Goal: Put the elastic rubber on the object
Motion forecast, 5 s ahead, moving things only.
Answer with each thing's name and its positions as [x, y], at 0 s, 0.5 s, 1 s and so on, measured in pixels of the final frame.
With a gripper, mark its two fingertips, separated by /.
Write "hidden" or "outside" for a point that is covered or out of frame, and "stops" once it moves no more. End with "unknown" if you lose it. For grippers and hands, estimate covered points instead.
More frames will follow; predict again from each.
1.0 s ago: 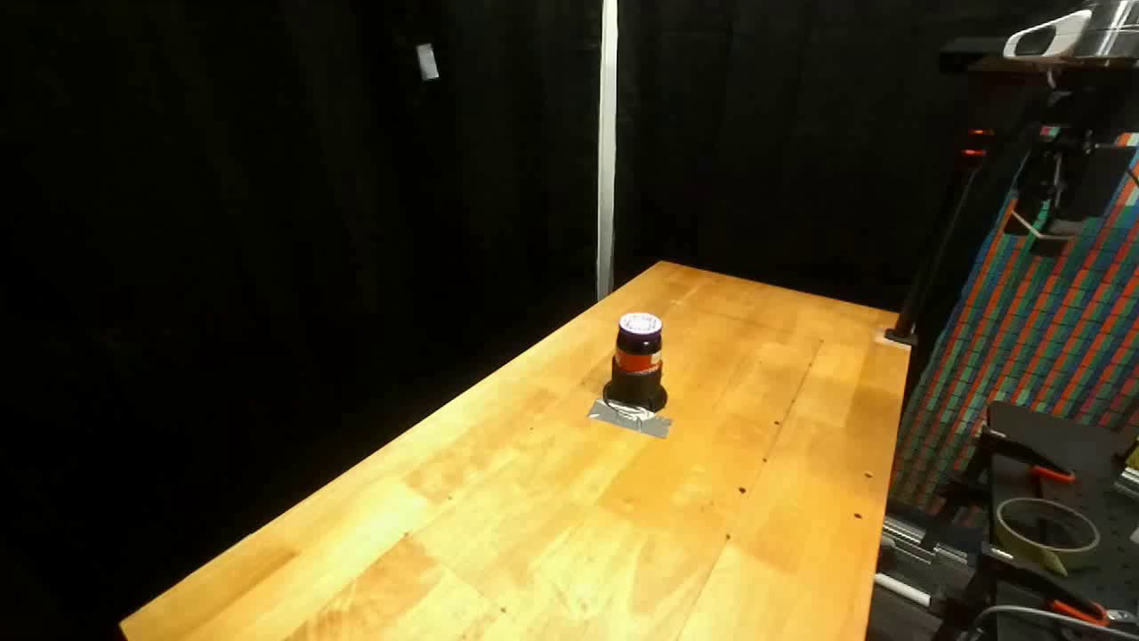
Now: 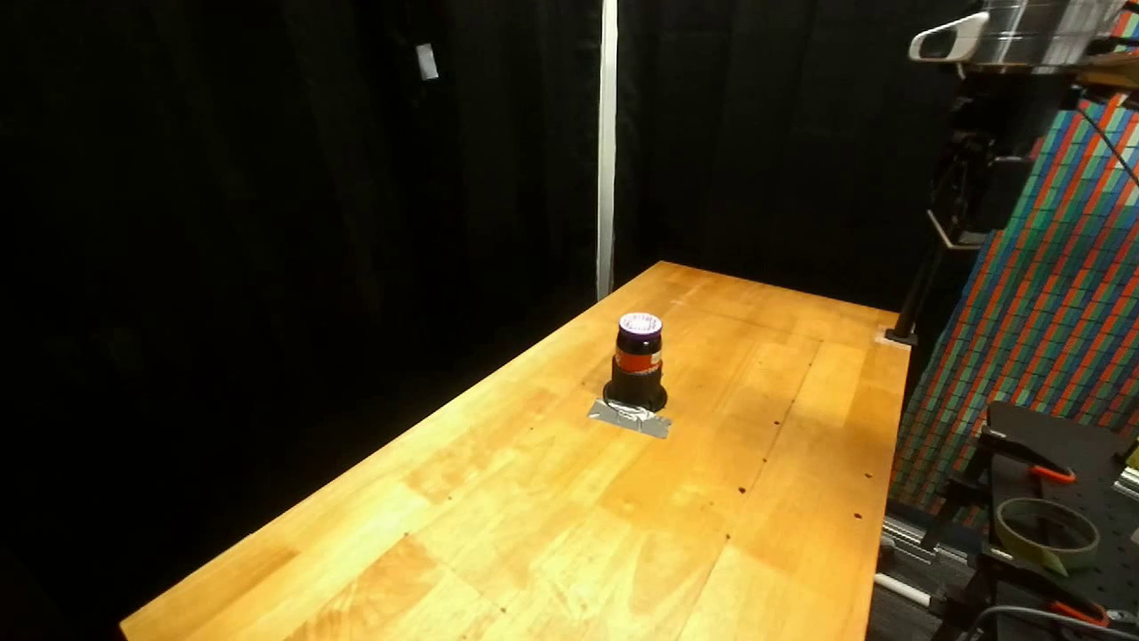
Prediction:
thin rubber band: [970, 258] [789, 290] [660, 310] [641, 316] [631, 326] [633, 337] [634, 342] [635, 343] [636, 342] [641, 341] [649, 338]
gripper: [932, 232]/[953, 261] [775, 261]/[773, 291] [664, 291]/[647, 316] [636, 299]/[615, 322] [634, 307]/[614, 331] [639, 321]/[621, 345] [638, 327]/[619, 350] [638, 332]/[618, 354] [646, 333]/[624, 353] [664, 331]/[645, 350] [694, 330]/[681, 348]

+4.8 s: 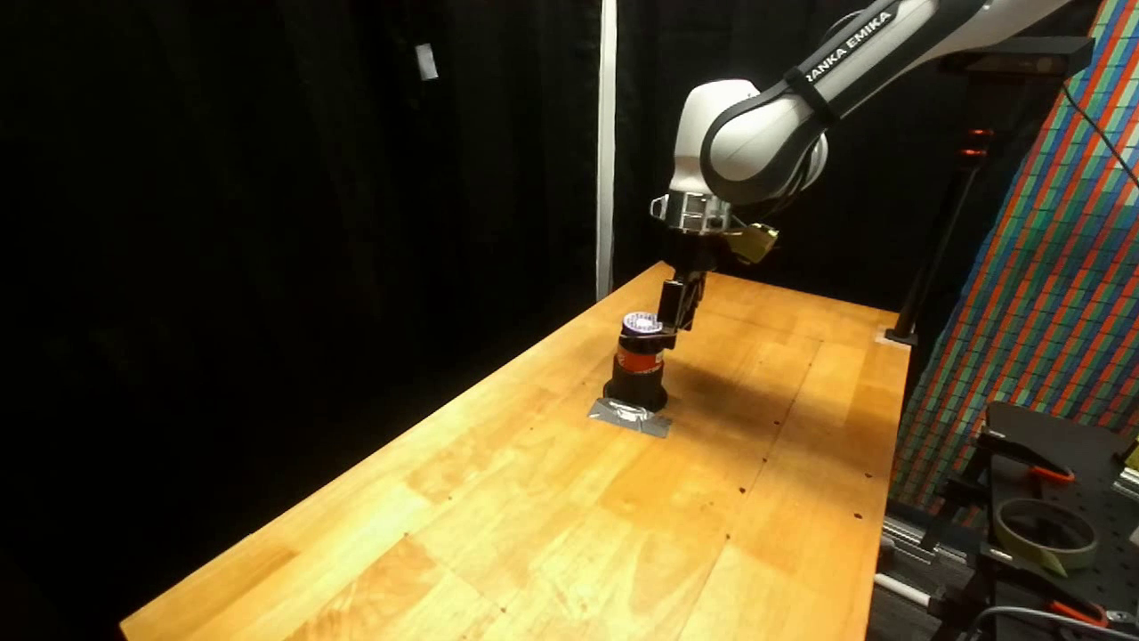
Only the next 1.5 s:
gripper: [684, 329]/[668, 347] [701, 340]/[693, 357] [690, 348]/[688, 355] [676, 323]/[674, 326]

